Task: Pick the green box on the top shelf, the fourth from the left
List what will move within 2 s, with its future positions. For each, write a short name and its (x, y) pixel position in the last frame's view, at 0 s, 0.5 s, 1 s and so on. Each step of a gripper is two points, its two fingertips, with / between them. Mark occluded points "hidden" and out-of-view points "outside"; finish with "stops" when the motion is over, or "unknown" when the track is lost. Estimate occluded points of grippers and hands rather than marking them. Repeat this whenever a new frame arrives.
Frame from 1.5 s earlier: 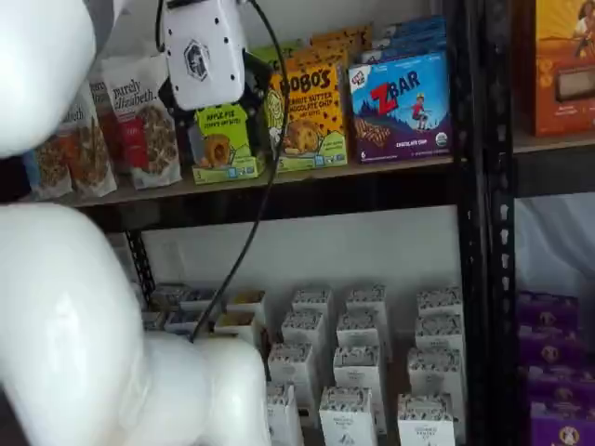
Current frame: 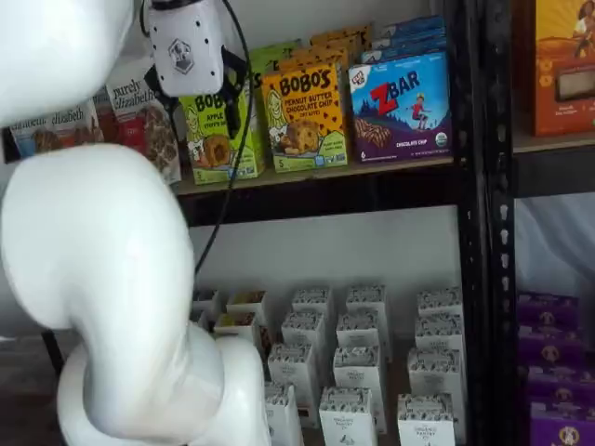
white gripper with black fingers: (176, 147)/(233, 138) (173, 138)/(227, 130) (177, 128)/(228, 121) (182, 119)/(231, 112) (186, 111)/(233, 105)

